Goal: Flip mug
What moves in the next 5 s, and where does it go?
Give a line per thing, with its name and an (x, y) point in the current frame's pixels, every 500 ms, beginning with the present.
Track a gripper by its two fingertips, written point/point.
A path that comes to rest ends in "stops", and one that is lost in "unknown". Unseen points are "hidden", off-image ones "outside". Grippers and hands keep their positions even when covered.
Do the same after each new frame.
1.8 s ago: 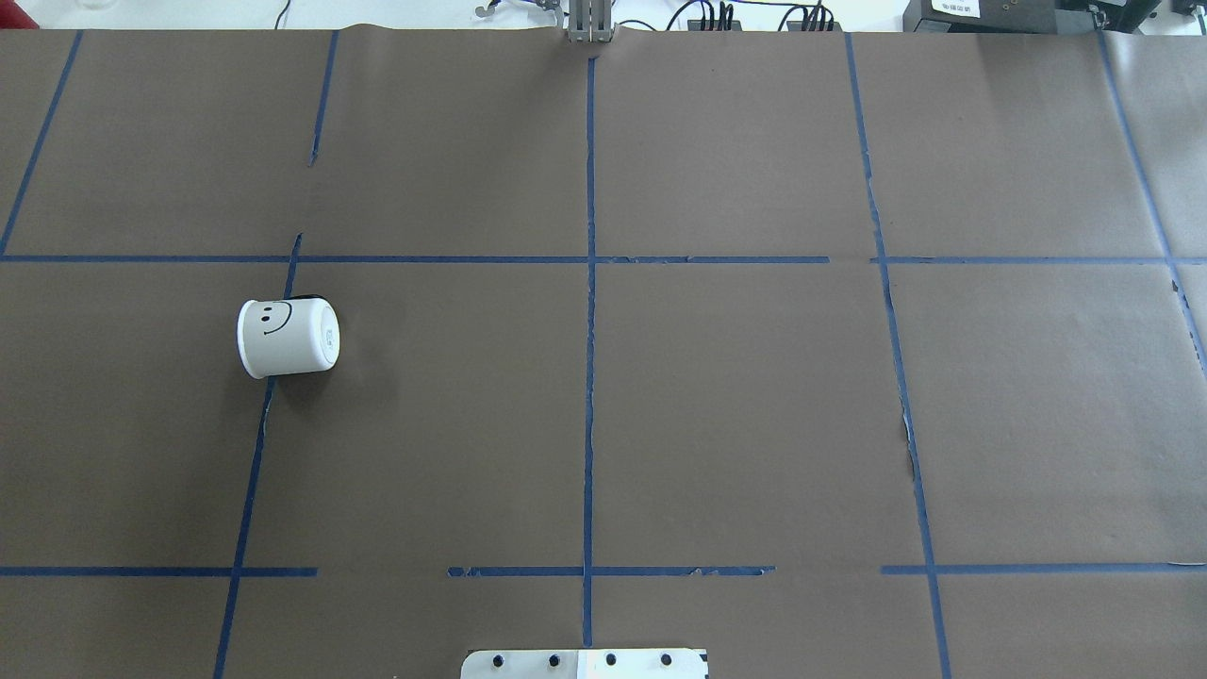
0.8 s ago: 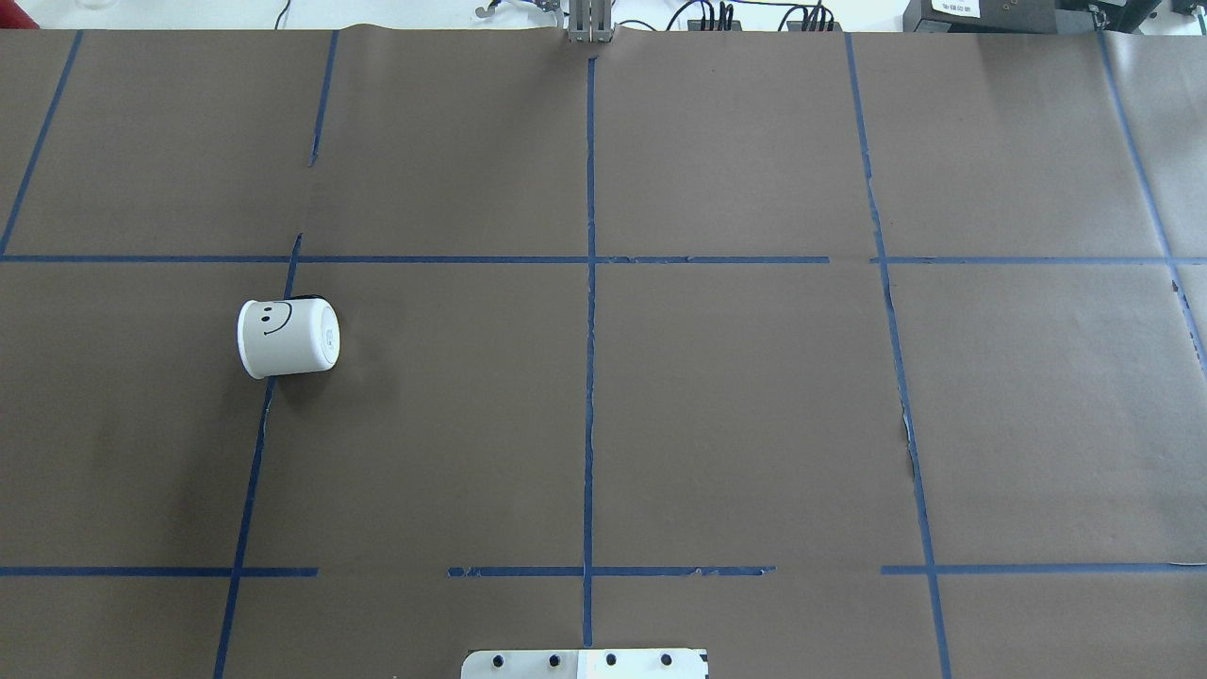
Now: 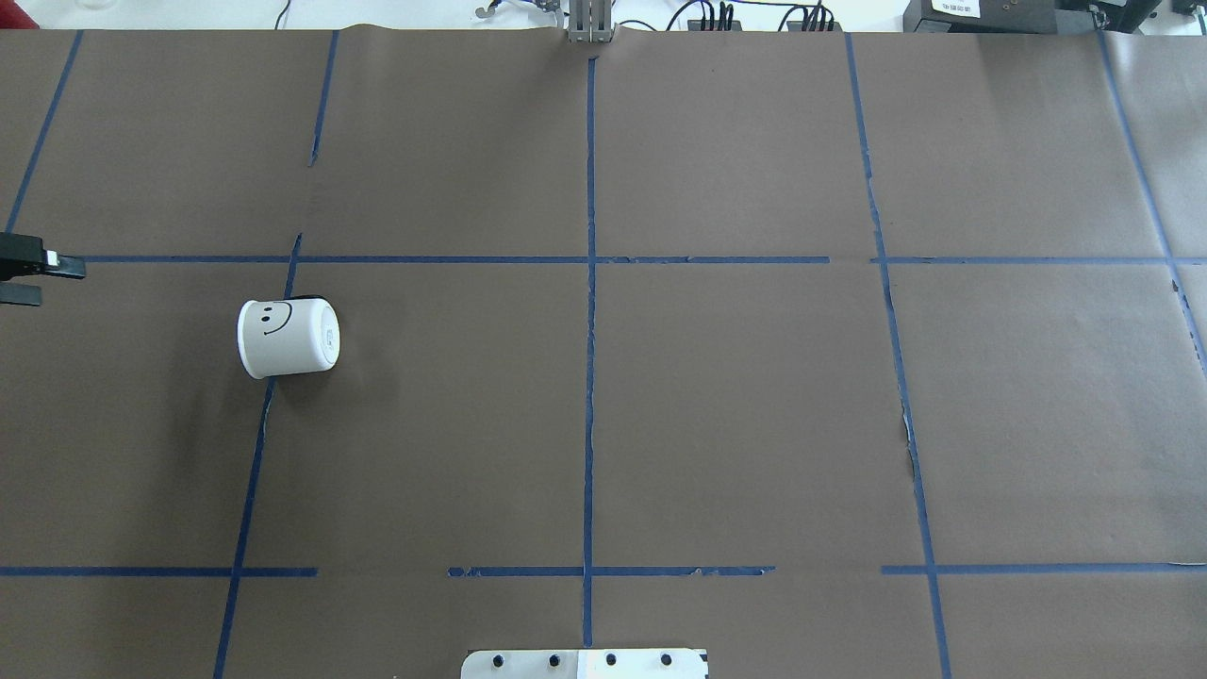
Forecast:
white smiley mug: (289, 336) (289, 336) (289, 336) (289, 336) (290, 335) (292, 332) (295, 329) (302, 322) (317, 311) (390, 280) (497, 277)
robot's left gripper: (32, 296)/(75, 271) (132, 300)/(159, 265) (205, 316)/(210, 277) (220, 323)/(228, 296) (250, 322)/(261, 296) (274, 321)/(285, 295) (286, 315)/(294, 296) (293, 306)/(294, 304) (308, 295)/(308, 293) (385, 258)/(387, 255) (514, 242)/(517, 238)

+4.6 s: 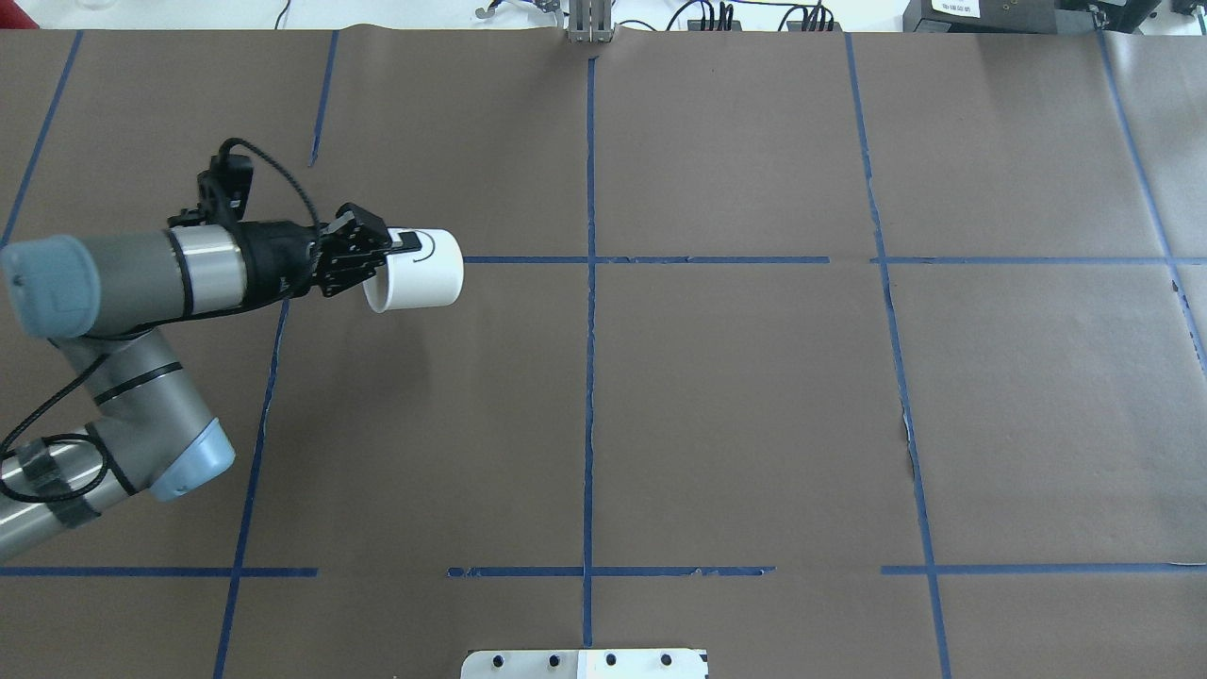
white smiley mug: (415, 270) (526, 280) (562, 317) (582, 352) (581, 359) (584, 363) stops
robot's left gripper: (415, 246)/(417, 243) (546, 247)/(549, 244) (606, 294)/(610, 291) (605, 339)/(609, 336) (602, 347)/(606, 345) (606, 349)/(610, 346) (609, 351)/(613, 349) (601, 358)/(640, 339) (567, 337)/(641, 309) (373, 228)/(461, 212) (68, 116)/(170, 126)

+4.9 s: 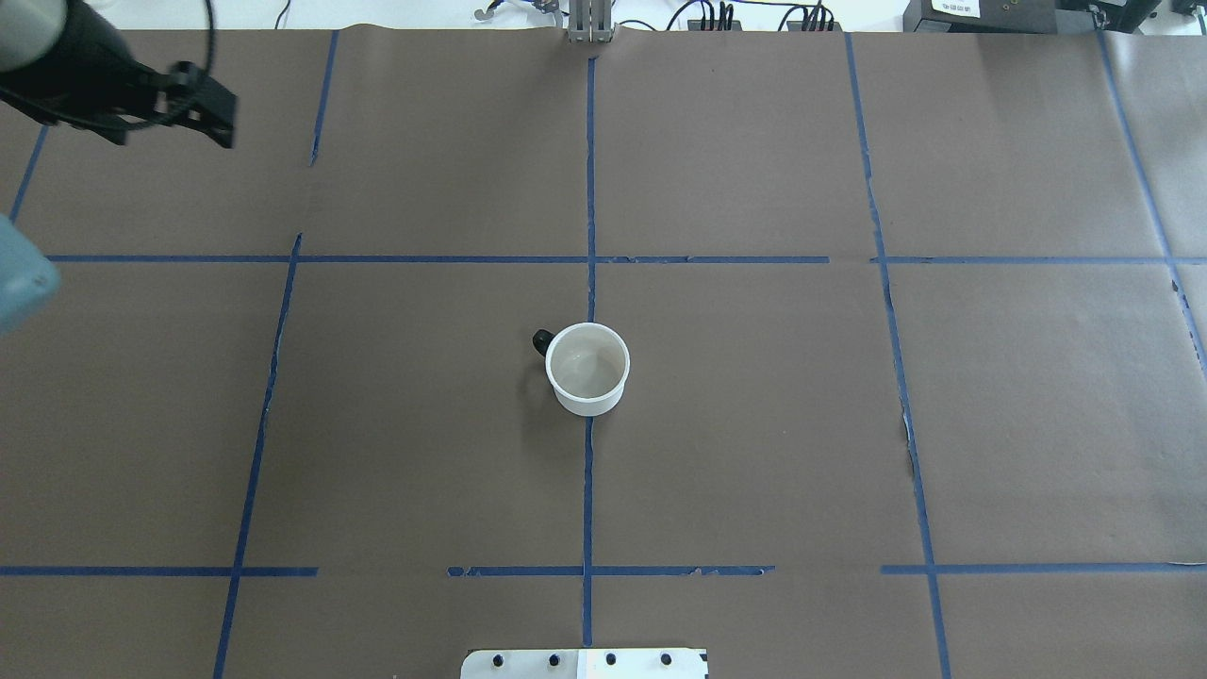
robot's left gripper: (126, 135)/(227, 140) outside outside outside outside outside outside outside outside stops

